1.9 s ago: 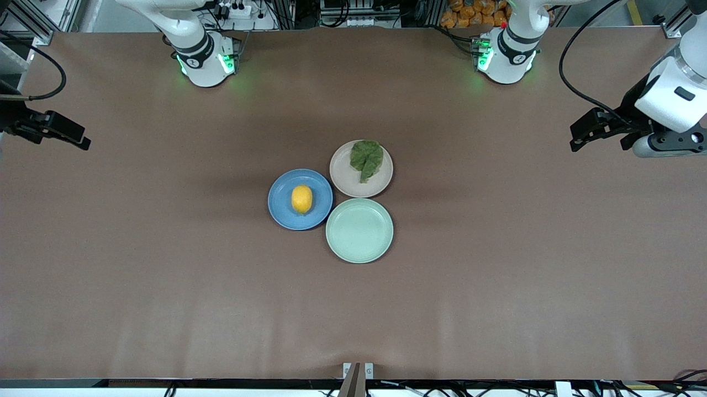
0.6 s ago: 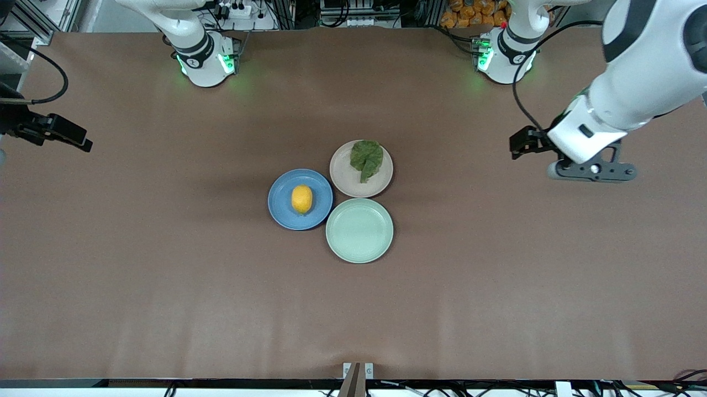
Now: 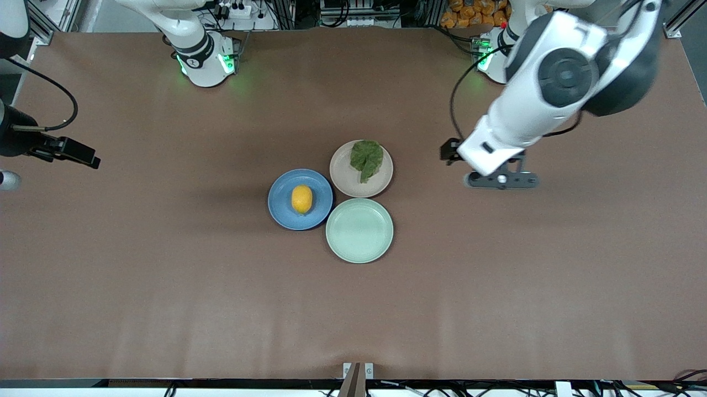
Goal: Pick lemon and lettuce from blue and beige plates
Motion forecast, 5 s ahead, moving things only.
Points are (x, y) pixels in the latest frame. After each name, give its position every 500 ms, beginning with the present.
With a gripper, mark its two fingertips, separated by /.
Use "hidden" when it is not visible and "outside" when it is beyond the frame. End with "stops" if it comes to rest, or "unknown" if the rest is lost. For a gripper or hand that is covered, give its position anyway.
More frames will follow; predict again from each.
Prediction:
robot's left gripper: (450, 162)/(489, 163) (395, 157)/(430, 159) (366, 151)/(397, 153) (357, 155)/(385, 159) (355, 159)/(382, 164) (353, 159)/(380, 165) (353, 159)/(377, 164) (359, 160)/(367, 162) (362, 162)/(363, 162) (363, 166)/(364, 166) (386, 183)/(387, 183)
robot's right gripper: (55, 158)/(97, 164) (74, 161)/(114, 166) (116, 179)/(155, 182) (133, 182)/(168, 188) (179, 190)/(213, 196) (226, 188)/(258, 194) (252, 188)/(282, 193) (269, 194)/(298, 199) (282, 194)/(310, 200) (287, 192)/(314, 198) (289, 195)/(316, 201)

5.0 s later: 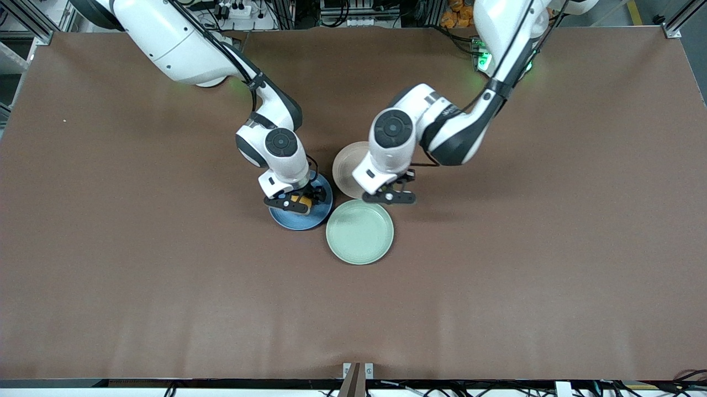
yellow lemon: (302, 200) (302, 200) (301, 200) (290, 200) (246, 201) (200, 203) (156, 200) (144, 198) (150, 200) (160, 202) (172, 205)
robot's left gripper: (388, 184)/(389, 184) (434, 212)/(436, 212) (478, 229)/(479, 229) (489, 241)/(492, 241) (480, 244)/(504, 246) (478, 247)/(511, 249) (478, 234)/(511, 235) (500, 218)/(533, 217) (505, 208)/(538, 207) (508, 197)/(543, 196) (504, 190)/(543, 191)
robot's right gripper: (289, 196)/(316, 202) (291, 197)/(316, 202) (295, 199)/(312, 202) (285, 200)/(302, 205) (244, 196)/(264, 199) (198, 197)/(219, 198) (150, 194)/(172, 193) (137, 190)/(158, 188) (144, 195)/(163, 193) (156, 199)/(174, 197) (169, 205)/(186, 203)

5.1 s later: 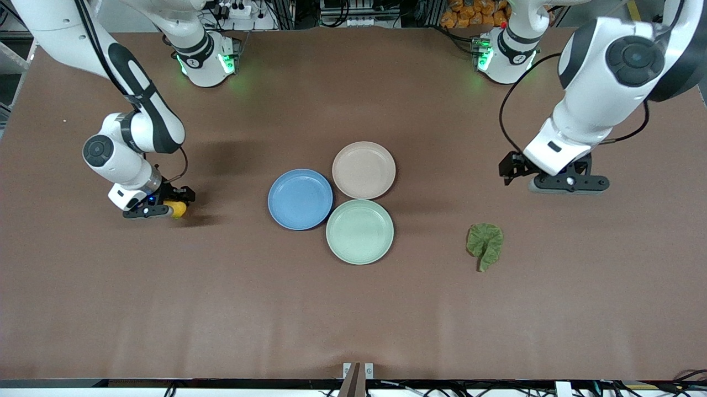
robot's left gripper: (507, 183)/(547, 184) (526, 159)/(570, 161) (548, 161)/(594, 162) (551, 156)/(597, 156) (553, 151)/(600, 151) (554, 149)/(600, 150) (554, 148)/(600, 149) (554, 147)/(601, 148) stops
robot's right gripper: (171, 206)/(188, 204) (169, 205)/(185, 204) (161, 206)/(185, 204) (149, 207)/(177, 205) (122, 201)/(153, 200) (91, 202)/(126, 201) (57, 190)/(97, 190) (16, 178)/(62, 178) (5, 160)/(53, 159) (17, 159)/(65, 158) (34, 164)/(80, 164)

